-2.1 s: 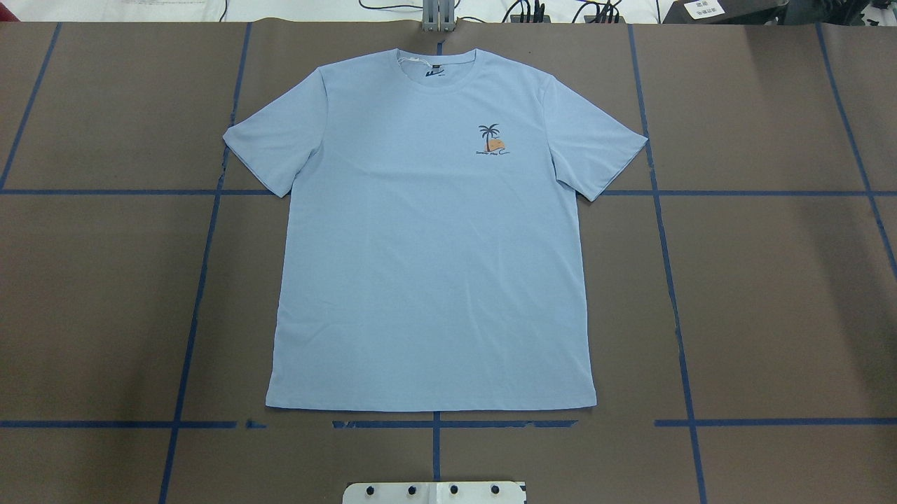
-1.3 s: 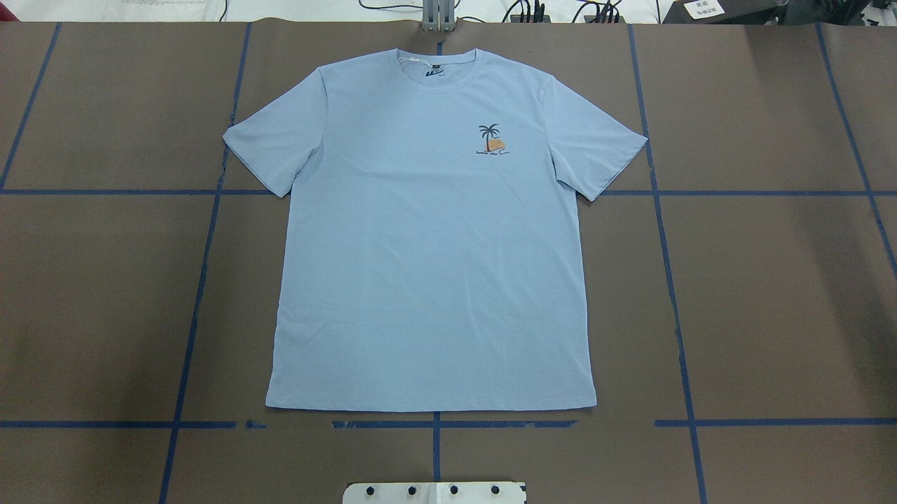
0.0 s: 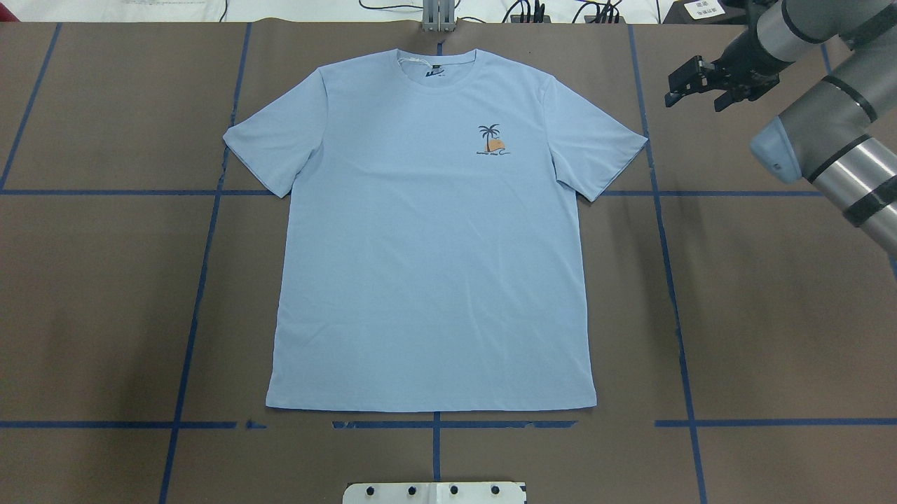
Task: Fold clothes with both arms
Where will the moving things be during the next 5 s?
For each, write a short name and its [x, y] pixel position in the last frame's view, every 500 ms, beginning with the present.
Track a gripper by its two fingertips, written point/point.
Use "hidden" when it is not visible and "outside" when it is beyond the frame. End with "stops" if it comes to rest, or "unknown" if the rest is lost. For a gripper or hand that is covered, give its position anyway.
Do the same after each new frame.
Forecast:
robot's left gripper: outside outside outside outside outside outside outside outside outside [11, 103]/[51, 105] [142, 118]/[183, 114]
robot's right gripper: [667, 104]/[713, 108] [641, 115]/[682, 121] [632, 141]/[667, 144] [634, 146]/[653, 147] [641, 144]/[647, 144] [630, 134]/[631, 134] [542, 113]/[542, 113] [485, 118]/[491, 119] [435, 120]/[473, 128] [463, 146]/[510, 158] [536, 179]/[584, 192]

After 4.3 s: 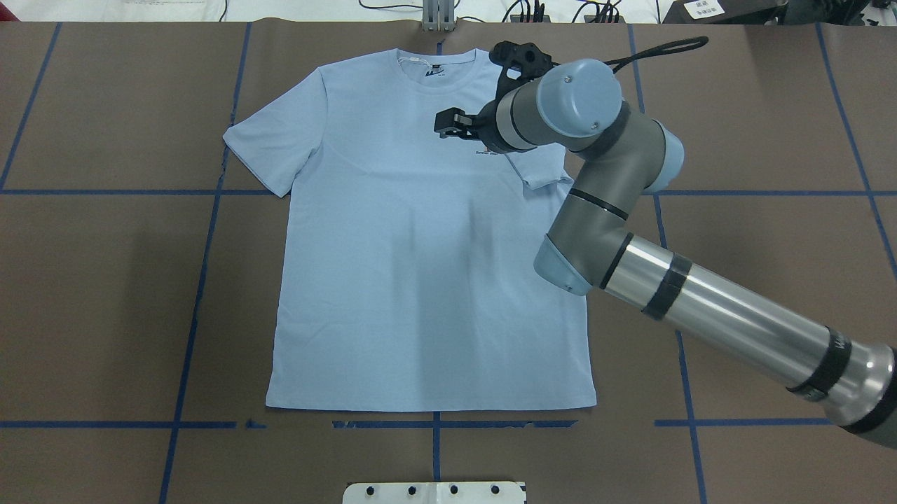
robot's left gripper: outside/[1, 115] [101, 112]/[141, 109] [192, 129]/[232, 124] [210, 133]/[244, 129] [217, 139]/[243, 136] [238, 134]/[239, 134] [305, 124]/[306, 124] [349, 126]/[350, 126] [356, 131]/[379, 121] [368, 202]/[403, 183] [363, 252]/[399, 234]
robot's right gripper: [447, 135]/[494, 146] [510, 169]/[559, 182] [554, 185]/[602, 197] [564, 188]/[612, 201] [564, 190]/[613, 202] [564, 191]/[613, 202] [564, 191]/[612, 203] [565, 192]/[613, 204] [564, 196]/[612, 208] [551, 256]/[600, 273] [566, 359]/[613, 380]

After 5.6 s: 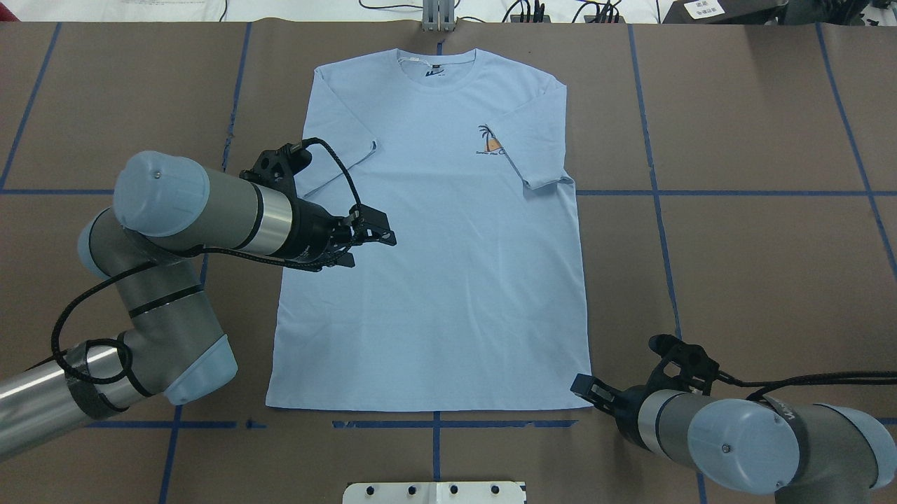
robot's left gripper: [356, 259]/[394, 240] [355, 260]/[393, 240] [352, 263]/[390, 243] [349, 264]/[388, 245] [350, 264]/[389, 245] [333, 310]/[379, 290] [288, 384]/[342, 368] [254, 396]/[307, 377] [247, 398]/[296, 380] [252, 401]/[290, 386] [257, 402]/[284, 392]
robot's right gripper: [579, 389]/[624, 416] [580, 389]/[623, 414] [575, 391]/[616, 415] [578, 392]/[610, 411] [590, 401]/[590, 401] [587, 397]/[587, 397] stops

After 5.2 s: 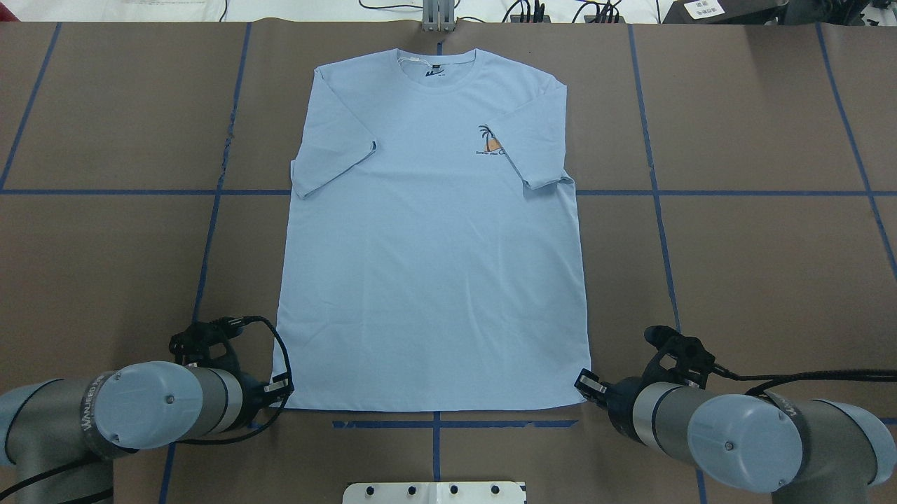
light blue T-shirt: [435, 237] [435, 237] [436, 247] [438, 263] [440, 275] [436, 233] [434, 203] [433, 191] stops
robot's left gripper: [258, 402]/[282, 393] [267, 399]/[275, 396] [273, 401]/[274, 401] [263, 422]/[263, 422] [271, 426]/[271, 425] [282, 282]/[283, 281] [265, 187]/[265, 187] [270, 134]/[271, 133] [280, 121]/[281, 121] [278, 125]/[279, 124] [266, 122]/[291, 115]
robot's right gripper: [589, 392]/[589, 392] [590, 390]/[591, 390] [593, 387]/[593, 387] [625, 396]/[625, 396] [639, 375]/[639, 375] [604, 259]/[604, 260] [579, 158]/[579, 159] [563, 123]/[563, 123] [560, 118]/[560, 118] [557, 116]/[558, 116] [553, 110]/[566, 115]

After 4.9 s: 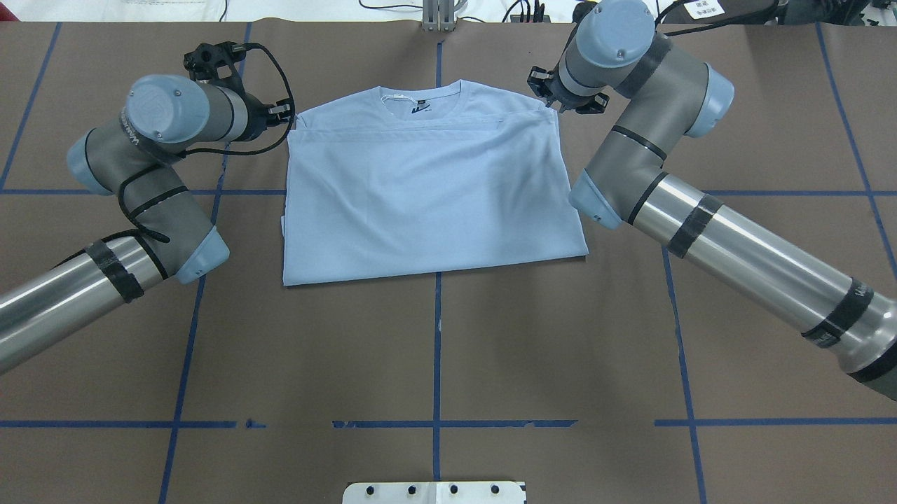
light blue T-shirt: [432, 185] [432, 185] [432, 185] [432, 185] [432, 185] [434, 190] [444, 209] [467, 256] [497, 322] [509, 346] [509, 346]
robot's left gripper: [267, 124]/[291, 118] [261, 121]/[287, 114] [262, 120]/[289, 112] [262, 121]/[289, 114] [262, 121]/[289, 114] [262, 122]/[289, 114] [265, 121]/[292, 113] [288, 148]/[315, 137] [306, 195]/[334, 182] [318, 263]/[348, 244] [316, 317]/[345, 295]
robot's right gripper: [550, 105]/[562, 110] [576, 158]/[595, 167] [574, 208]/[599, 224] [567, 234]/[593, 251] [570, 240]/[592, 255] [577, 247]/[578, 248] [578, 264]/[579, 264] [599, 389]/[600, 390] [607, 503]/outside [596, 479]/[624, 494] [568, 349]/[617, 377]

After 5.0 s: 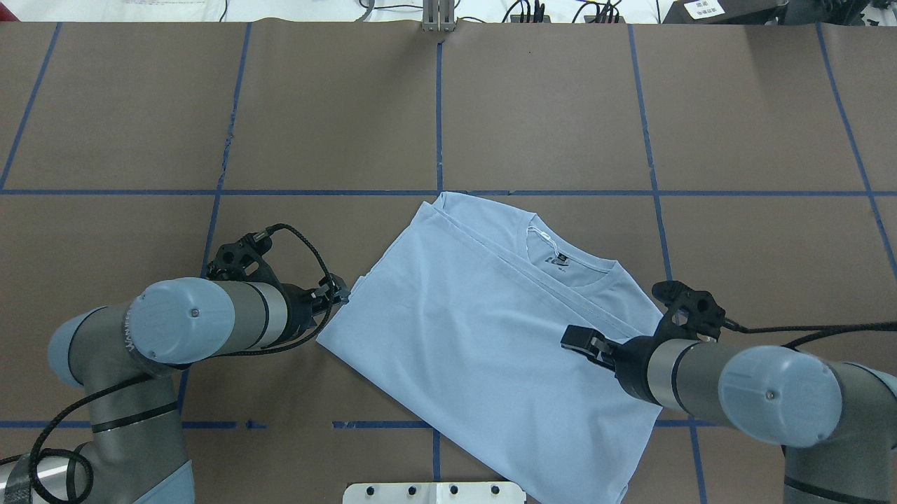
light blue T-shirt: [509, 346] [509, 346] [509, 346] [509, 346] [509, 346] [500, 340] [474, 312] [457, 281] [456, 263] stops
robot's left gripper: [315, 318]/[345, 296] [313, 333]/[342, 312] [314, 345]/[343, 324] [317, 347]/[342, 330] [331, 338]/[332, 338] [318, 320]/[319, 320] [310, 214]/[311, 214] [358, 135]/[358, 134] [362, 113]/[364, 112] [350, 119]/[369, 106] [340, 128]/[358, 115]
robot's right gripper: [568, 346]/[616, 374] [564, 318]/[612, 346] [560, 315]/[607, 344] [559, 314]/[606, 343] [559, 314]/[606, 342] [560, 314]/[607, 342] [560, 313]/[607, 342] [560, 309]/[607, 338] [557, 303]/[604, 332] [538, 300]/[583, 329] [522, 322]/[564, 354]

